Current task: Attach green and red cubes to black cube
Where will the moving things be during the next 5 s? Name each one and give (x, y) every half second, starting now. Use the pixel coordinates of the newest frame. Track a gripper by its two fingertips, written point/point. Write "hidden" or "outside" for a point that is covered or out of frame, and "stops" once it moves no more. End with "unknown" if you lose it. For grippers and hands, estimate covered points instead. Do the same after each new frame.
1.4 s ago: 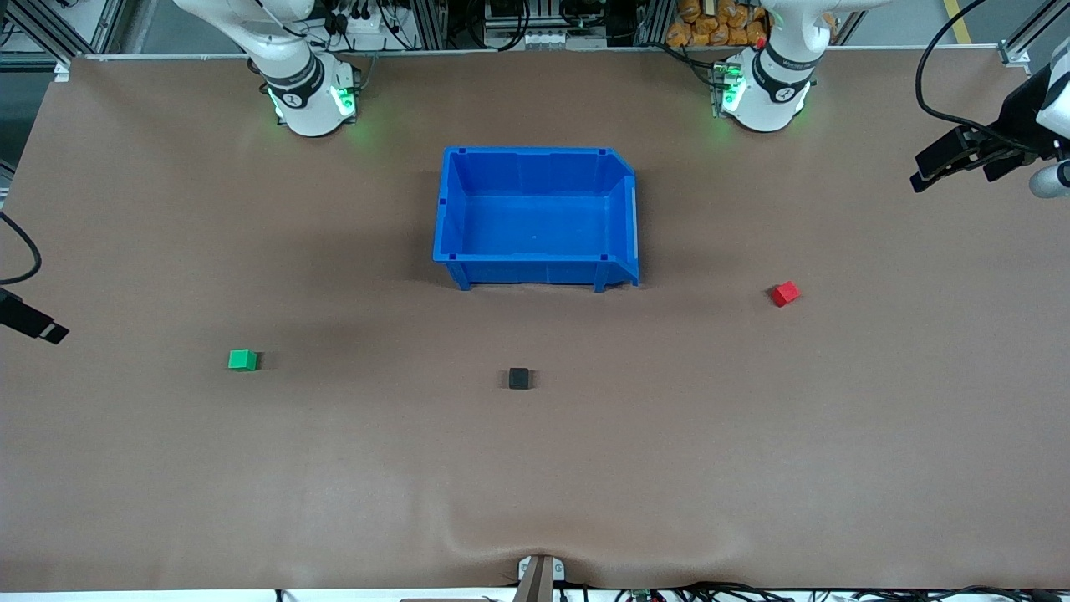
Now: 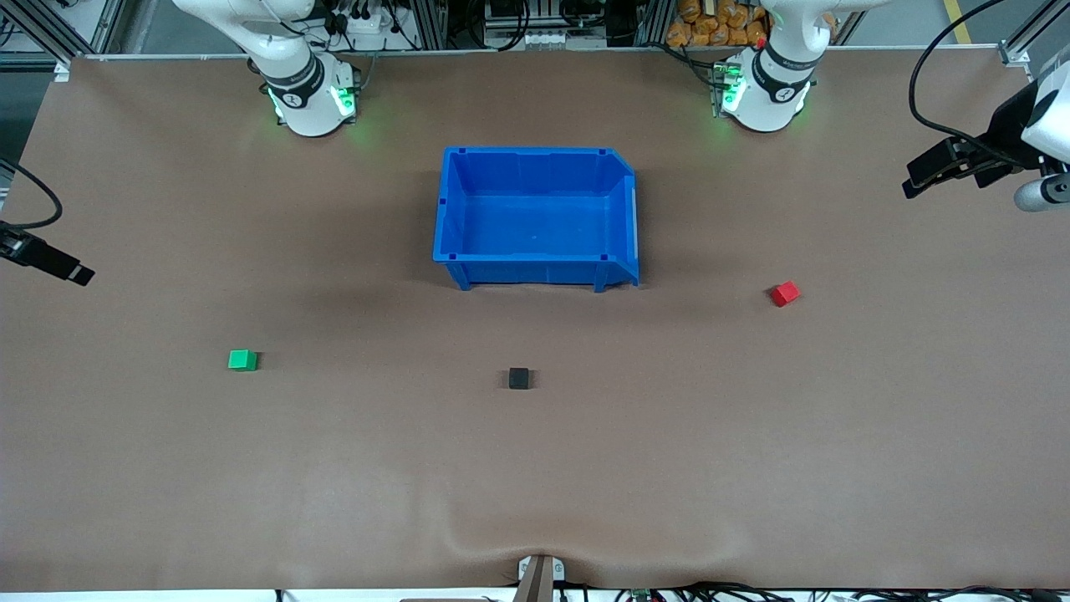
robot's left gripper: (915, 196)/(983, 184) (912, 195)/(981, 183) (905, 193)/(973, 181) (881, 207)/(947, 197) (839, 247)/(899, 241) (812, 271)/(865, 264) (793, 289)/(842, 281) (773, 299)/(816, 286) (769, 307)/(806, 288) (784, 304)/(816, 288) (784, 305)/(810, 291)
robot's right gripper: (34, 255)/(89, 279) (50, 268)/(101, 294) (59, 280)/(108, 307) (88, 293)/(139, 317) (109, 320)/(160, 337) (136, 344)/(186, 345) (171, 356)/(216, 351) (210, 366)/(253, 361) (220, 363)/(261, 359) (218, 360)/(260, 356) (228, 360)/(252, 355)

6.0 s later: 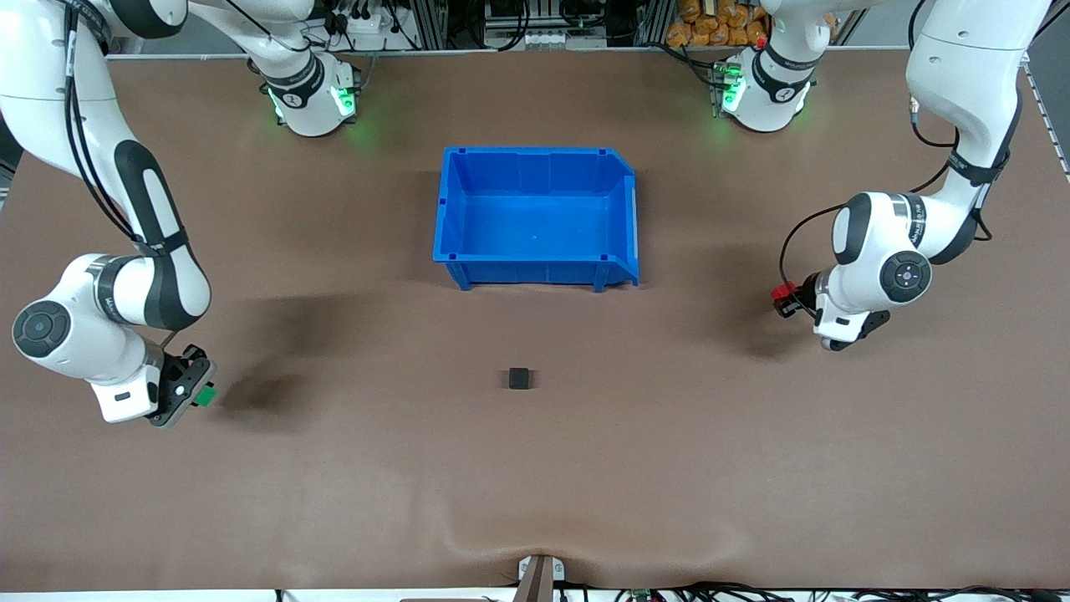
green cube: (202, 395) (202, 397) (226, 400) hidden (385, 393) hidden hidden hidden hidden hidden hidden
red cube: (784, 296) (774, 305) (722, 342) (650, 368) (586, 376) (560, 376) (550, 376) (541, 376) (535, 371) stops
robot's left gripper: (783, 303)/(804, 290) (780, 309)/(793, 297) (741, 348)/(748, 332) (651, 383)/(653, 364) (586, 380)/(585, 361) (559, 381)/(557, 363) (544, 381)/(541, 363) (543, 382)/(541, 363) (544, 375)/(542, 357) (540, 374)/(539, 344) (569, 394)/(571, 348)
robot's right gripper: (192, 400)/(205, 383) (189, 406)/(196, 387) (202, 411)/(206, 391) (288, 416)/(289, 397) (369, 407)/(371, 388) (381, 401)/(384, 381) (404, 393)/(408, 374) (430, 387)/(435, 369) (459, 386)/(464, 368) (468, 386)/(474, 368) (484, 374)/(489, 357)

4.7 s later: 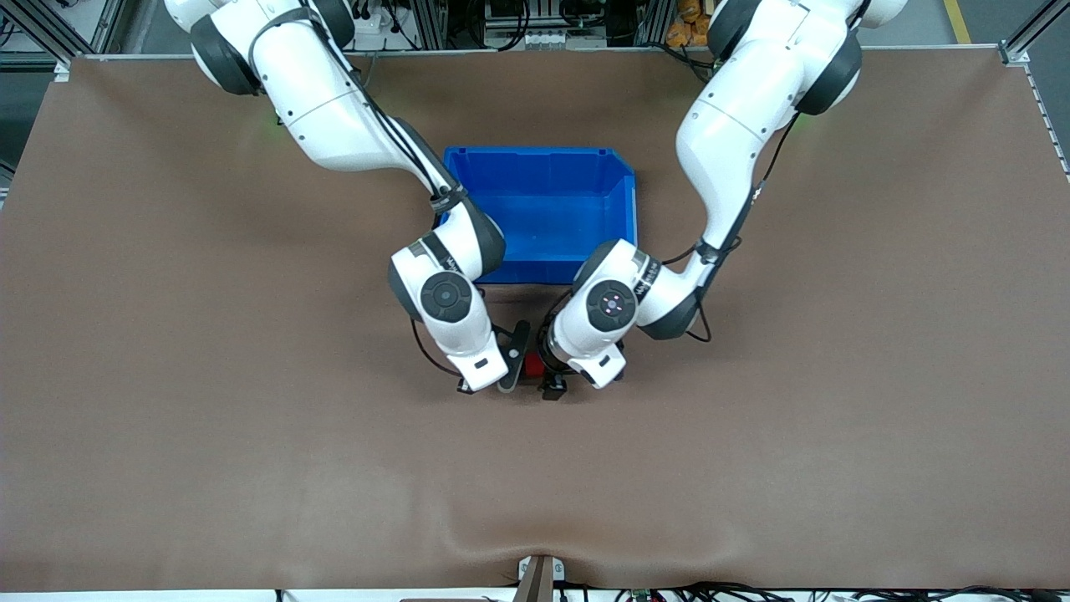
robot's left gripper: (544, 383)/(544, 340) (595, 398)/(600, 350) (637, 376)/(655, 325) (682, 338)/(710, 289) (736, 312)/(771, 265) (769, 299)/(807, 251) (833, 264)/(890, 232) (883, 237)/(953, 224) (880, 189)/(951, 181) (873, 169)/(945, 161) (874, 167)/(946, 160)
robot's right gripper: (478, 379)/(484, 361) (483, 374)/(488, 356) (488, 368)/(493, 351) (491, 366)/(496, 348) (492, 369)/(500, 340) (484, 378)/(496, 336) (411, 389)/(433, 344) (231, 399)/(278, 353) (101, 351)/(169, 328) (28, 285)/(102, 273) (45, 258)/(115, 254)

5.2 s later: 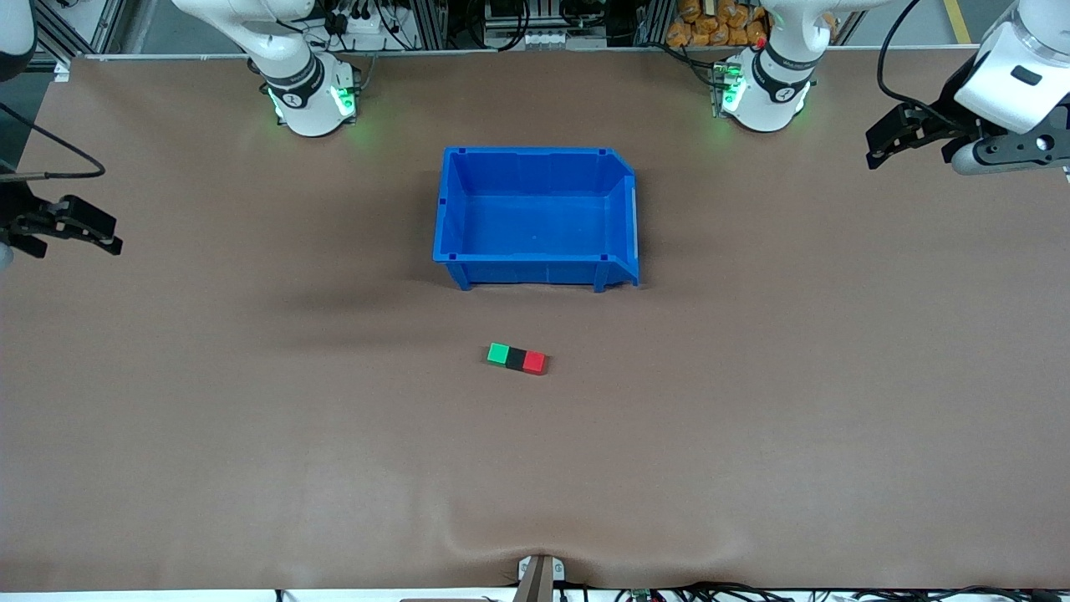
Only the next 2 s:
robot's left gripper: (877, 168)/(949, 160) (888, 169)/(960, 160) (898, 163)/(971, 153) stops
robot's right gripper: (49, 251)/(119, 248) (61, 234)/(128, 230) (56, 211)/(121, 208) stops

